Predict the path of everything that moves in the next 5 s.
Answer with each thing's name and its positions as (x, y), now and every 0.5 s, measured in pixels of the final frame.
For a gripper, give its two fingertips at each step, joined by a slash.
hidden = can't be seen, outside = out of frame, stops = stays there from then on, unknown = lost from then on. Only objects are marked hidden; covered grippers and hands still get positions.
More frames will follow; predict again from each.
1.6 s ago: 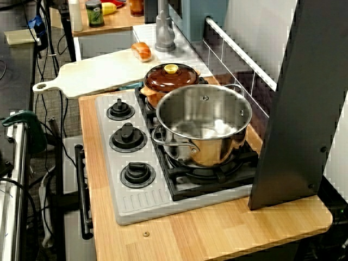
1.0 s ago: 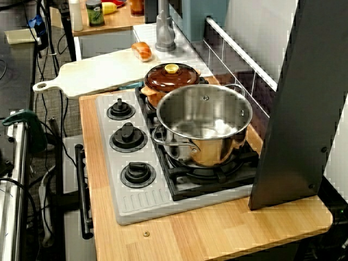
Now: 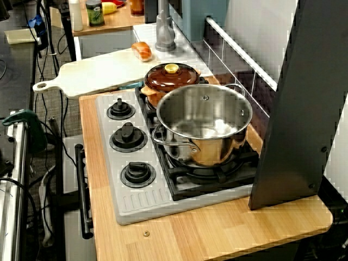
black robot gripper: (0, 11)/(3, 19) (6, 15)/(12, 22) (12, 18)/(21, 25) (34, 18)/(46, 25) (66, 15)/(81, 22) (87, 13)/(97, 20) (92, 9)/(104, 16) (85, 10)/(105, 15) (82, 11)/(105, 13) (77, 13)/(96, 18) (63, 15)/(77, 18)

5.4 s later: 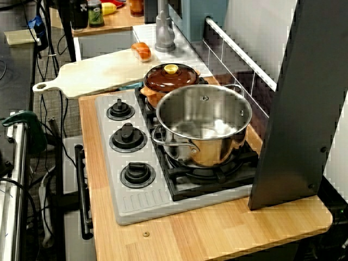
black robot gripper: (65, 22)/(80, 28) (85, 22)/(102, 28) (103, 26)/(122, 27) (109, 26)/(132, 27) (113, 23)/(138, 22) (115, 29)/(140, 25) (118, 35)/(142, 29) (121, 39)/(145, 32) (126, 42)/(147, 35) (126, 45)/(147, 36) (126, 49)/(147, 41)

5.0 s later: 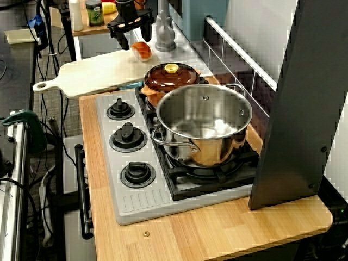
toy salmon sushi: (142, 52) (142, 52) (142, 52) (142, 52) (141, 52) (141, 52) (141, 52) (135, 49) (130, 33) (128, 33) (128, 30)
black robot gripper: (126, 49)/(147, 41) (128, 53)/(148, 44) (129, 53)/(149, 44) (130, 54)/(149, 45) (132, 60)/(152, 51) (134, 60)/(150, 53) (134, 60)/(150, 53) (127, 55)/(145, 51) (122, 40)/(141, 36) (119, 39)/(139, 36) (119, 36)/(138, 34)

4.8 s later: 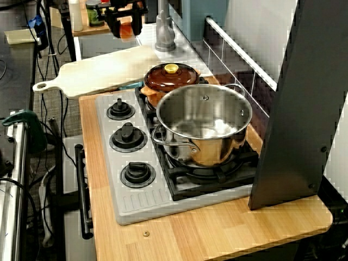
toy salmon sushi: (126, 31) (130, 30) (135, 26) (134, 14) (117, 5) (110, 4) (108, 13) (115, 12) (130, 14) (143, 15) (152, 13)
black robot gripper: (117, 38)/(137, 35) (121, 35)/(141, 34) (123, 32)/(144, 32) (120, 20)/(141, 18) (104, 6)/(123, 8) (96, 4)/(115, 7) (93, 10)/(115, 16) (97, 9)/(121, 17) (111, 12)/(135, 20) (122, 13)/(147, 22) (132, 10)/(156, 21)

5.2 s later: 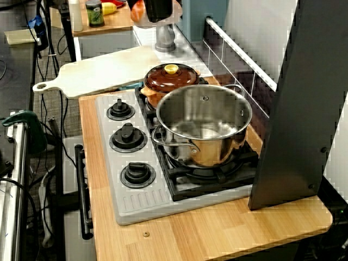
toy salmon sushi: (156, 12) (166, 16) (169, 36) (181, 52) (187, 68) (186, 99) (192, 124) (206, 138) stops
black robot gripper: (136, 9)/(160, 21) (145, 10)/(169, 24) (149, 30)/(171, 46) (162, 47)/(185, 62) (169, 55)/(192, 69) (170, 63)/(193, 77) (171, 67)/(194, 81) (169, 65)/(193, 78) (157, 50)/(181, 61) (140, 34)/(162, 43) (132, 25)/(153, 35)

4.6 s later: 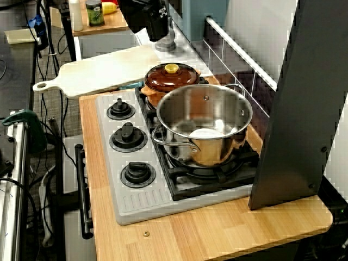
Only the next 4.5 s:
black robot gripper: (137, 31)/(159, 40) (131, 24)/(152, 33) (125, 17)/(145, 27) (121, 16)/(140, 28) (111, 21)/(129, 35) (103, 26)/(121, 39) (96, 30)/(113, 42) (96, 33)/(111, 44) (99, 38)/(114, 49) (102, 42)/(116, 54)

